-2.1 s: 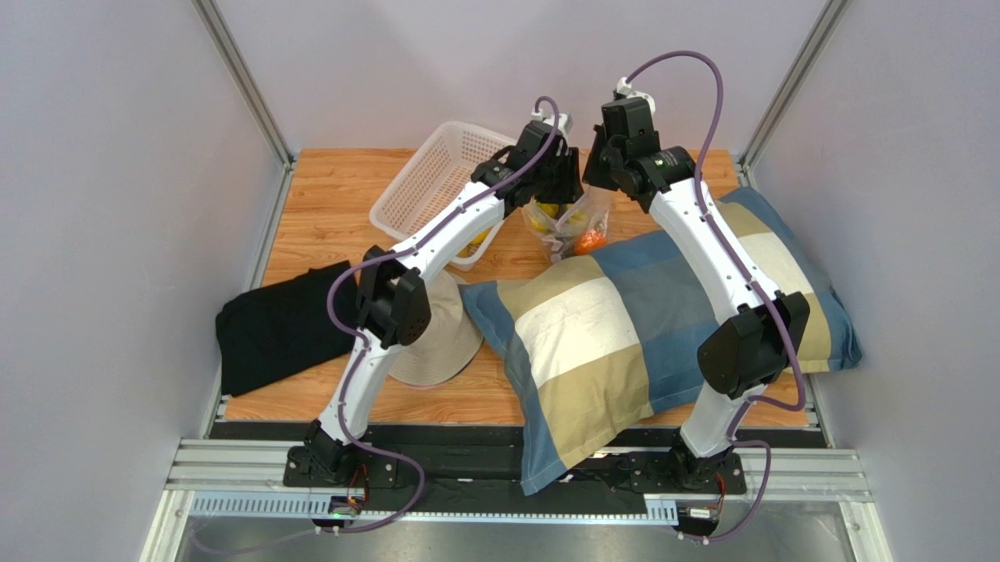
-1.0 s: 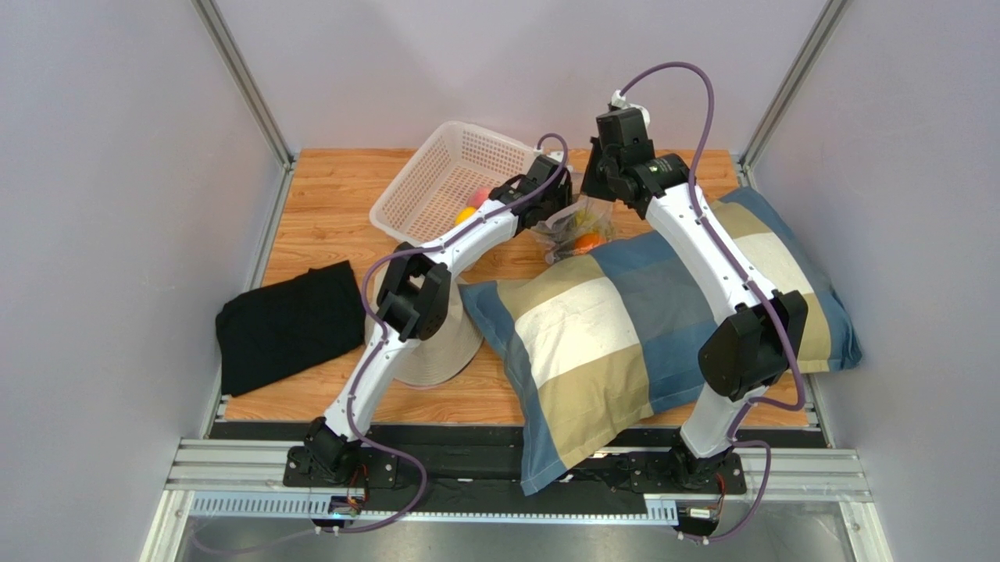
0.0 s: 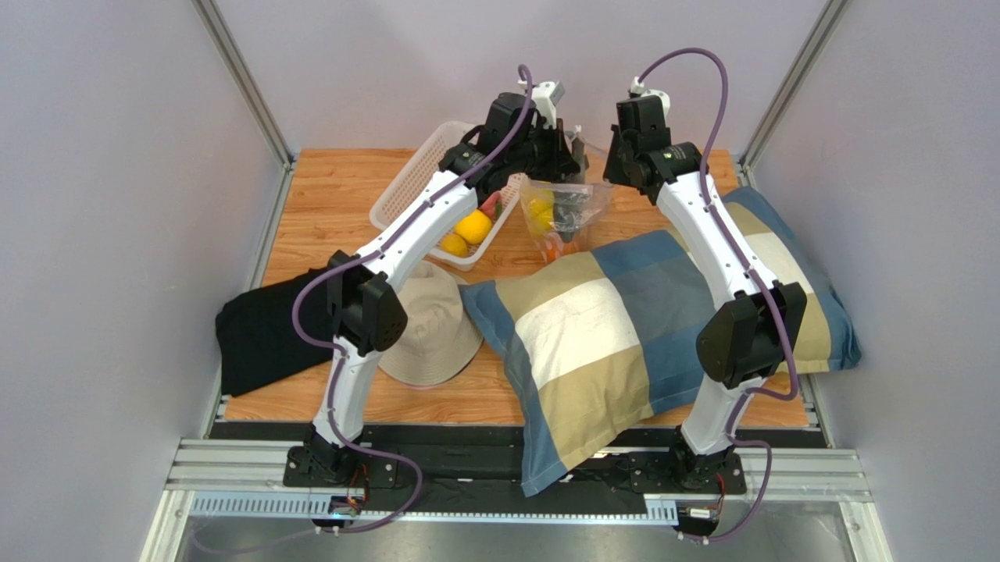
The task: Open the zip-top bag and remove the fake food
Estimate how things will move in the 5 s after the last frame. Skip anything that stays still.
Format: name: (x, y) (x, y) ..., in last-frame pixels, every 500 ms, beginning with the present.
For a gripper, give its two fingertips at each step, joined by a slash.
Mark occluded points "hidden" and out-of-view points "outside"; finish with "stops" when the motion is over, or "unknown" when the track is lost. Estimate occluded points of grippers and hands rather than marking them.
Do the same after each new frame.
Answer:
gray toy fish: (572, 195) (575, 204) (578, 189) (526, 106) (457, 158) (433, 195) (447, 218) (443, 215) stops
robot's left gripper: (577, 168)/(577, 168) (581, 194)/(581, 194) (581, 174)/(581, 174) (518, 93)/(518, 93) (444, 140)/(444, 140) (439, 174)/(439, 174) (445, 192)/(475, 209) (498, 153)/(511, 152) (584, 161)/(586, 162) (554, 183)/(564, 188) (533, 188)/(557, 201)

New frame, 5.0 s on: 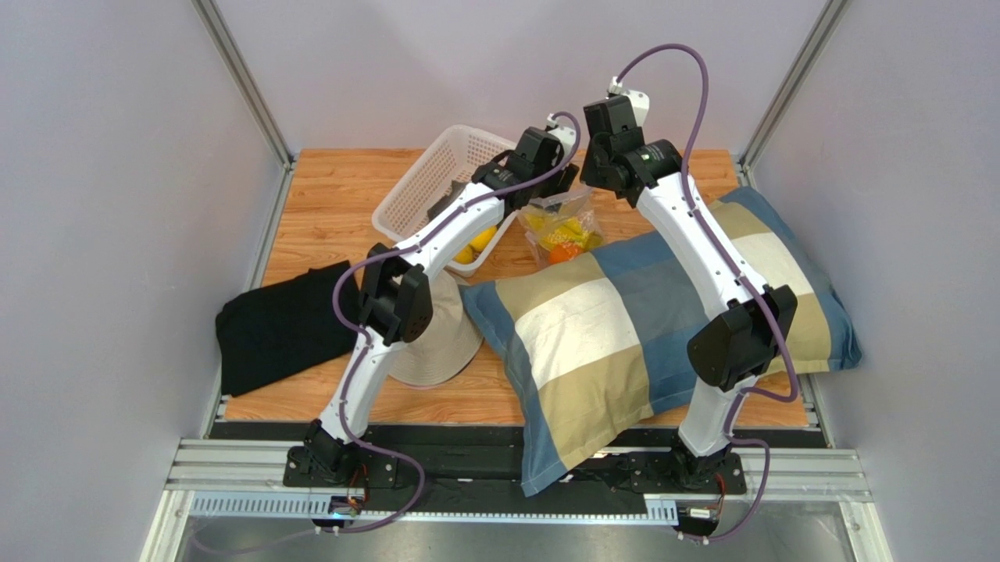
clear zip-top bag: (562, 222) (566, 223) (568, 220) (571, 214) (572, 209) (569, 207) (577, 200) (579, 200) (581, 198) (587, 193) (588, 188)
yellow banana bunch: (561, 229) (562, 231) (571, 225) (579, 212) (580, 204) (575, 201) (569, 174) (548, 154) (521, 130) (452, 153) (486, 186)
robot's left gripper: (532, 188)/(556, 200) (529, 194)/(554, 207) (552, 207)/(554, 208) (547, 206)/(552, 208) (559, 185)/(565, 188) (553, 177)/(560, 181) (541, 155)/(549, 157) (517, 135)/(525, 138) (483, 103)/(492, 105) (416, 155)/(422, 150) (445, 182)/(465, 170)
robot's right gripper: (598, 175)/(598, 175) (596, 177)/(596, 177) (597, 186)/(597, 186) (610, 171)/(610, 171) (599, 167)/(599, 167) (588, 146)/(588, 146) (594, 174)/(594, 174) (620, 169)/(620, 169) (612, 184)/(612, 184) (629, 173)/(629, 173) (622, 162)/(622, 162)

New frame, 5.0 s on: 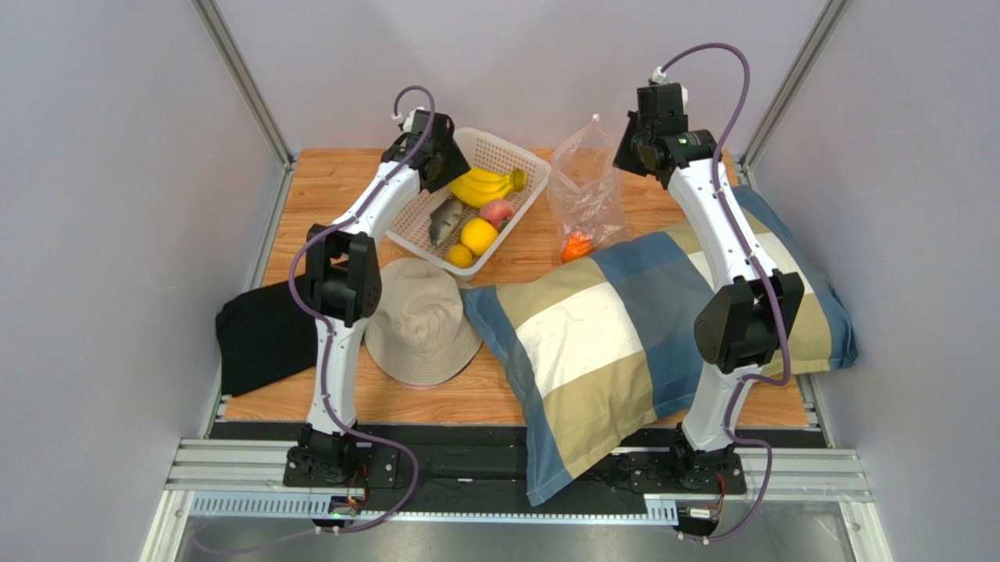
clear zip-top bag: (587, 189) (592, 172) (585, 182) (582, 186) (580, 191) (582, 198) (585, 196) (580, 203) (575, 207) (569, 207) (564, 204)
yellow banana bunch: (486, 186) (478, 181) (481, 183) (477, 178) (475, 175) (475, 175) (475, 175) (475, 175) (468, 174) (457, 173) (453, 173)
toy orange: (577, 247) (595, 231) (592, 223) (591, 226) (591, 228) (593, 228) (596, 235) stops
white plastic basket: (464, 201) (464, 201) (461, 201) (460, 201) (459, 201) (459, 201) (459, 201) (459, 201) (453, 200) (443, 198) (441, 198)
robot's left gripper: (445, 182)/(465, 170) (487, 143)/(496, 141) (575, 140)/(579, 140) (570, 163)/(572, 163) (572, 182)/(579, 183) (563, 196)/(573, 198) (564, 207)/(574, 209) (563, 221)/(576, 222) (566, 234)/(576, 232) (553, 217)/(561, 213) (557, 216)/(566, 213)
robot's right gripper: (622, 162)/(622, 162) (613, 132)/(613, 132) (593, 137)/(593, 137) (582, 141)/(582, 141) (571, 134)/(571, 134) (592, 143)/(617, 160) (642, 167)/(652, 174) (617, 216)/(624, 220) (605, 196)/(612, 201) (626, 209)/(633, 213) (603, 227)/(605, 228)

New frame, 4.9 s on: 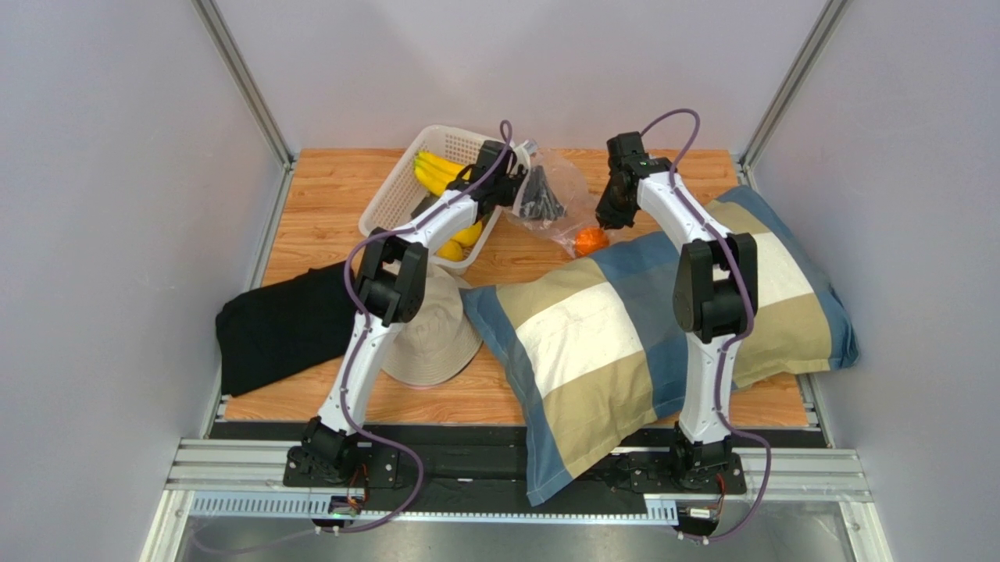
toy orange: (591, 240) (586, 234) (589, 239) (582, 233) (580, 226) (580, 223) (577, 227) (575, 230) (576, 232) (574, 225) (563, 192)
robot's left gripper: (557, 217)/(565, 214) (553, 224)/(564, 220) (555, 229)/(565, 224) (553, 236)/(571, 227) (553, 235)/(574, 225) (553, 234)/(575, 225) (556, 226)/(578, 217) (561, 231)/(582, 221) (568, 231)/(585, 223) (559, 226)/(577, 218) (552, 195)/(569, 182)
robot's right gripper: (603, 226)/(605, 227) (600, 215)/(602, 216) (617, 218)/(618, 218) (600, 246)/(601, 246) (605, 235)/(606, 235) (617, 197)/(618, 198) (596, 215)/(596, 215) (586, 215)/(586, 216) (587, 214)/(587, 214) (602, 204)/(620, 213) (596, 200)/(623, 216)

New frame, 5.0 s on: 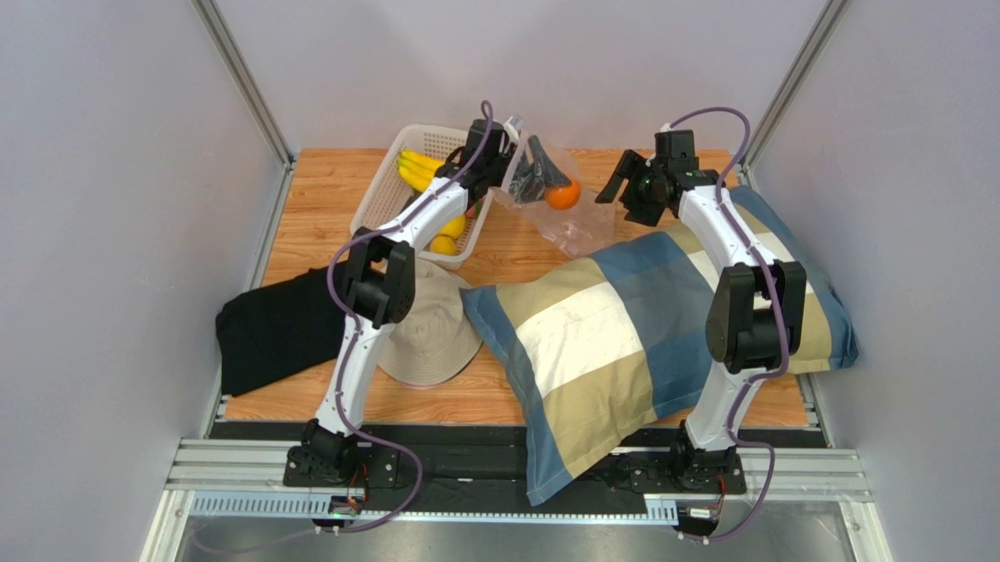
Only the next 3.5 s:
clear zip-top bag: (559, 198) (562, 200) (552, 205) (557, 206) (576, 205) (564, 220) stops
toy orange: (562, 192) (567, 197) (563, 193) (558, 182) (560, 162) (497, 143) (423, 183) (397, 208)
robot's left gripper: (552, 196)/(569, 184) (557, 200)/(575, 186) (548, 193)/(571, 185) (549, 177)/(575, 167) (548, 160)/(574, 150) (476, 145)/(500, 130) (404, 190)/(431, 181) (381, 211)/(417, 202)
robot's right gripper: (597, 200)/(624, 216) (589, 178)/(609, 213) (582, 178)/(600, 212) (590, 164)/(621, 191) (604, 168)/(637, 195) (601, 161)/(633, 187) (598, 177)/(632, 202) (601, 214)/(641, 235)

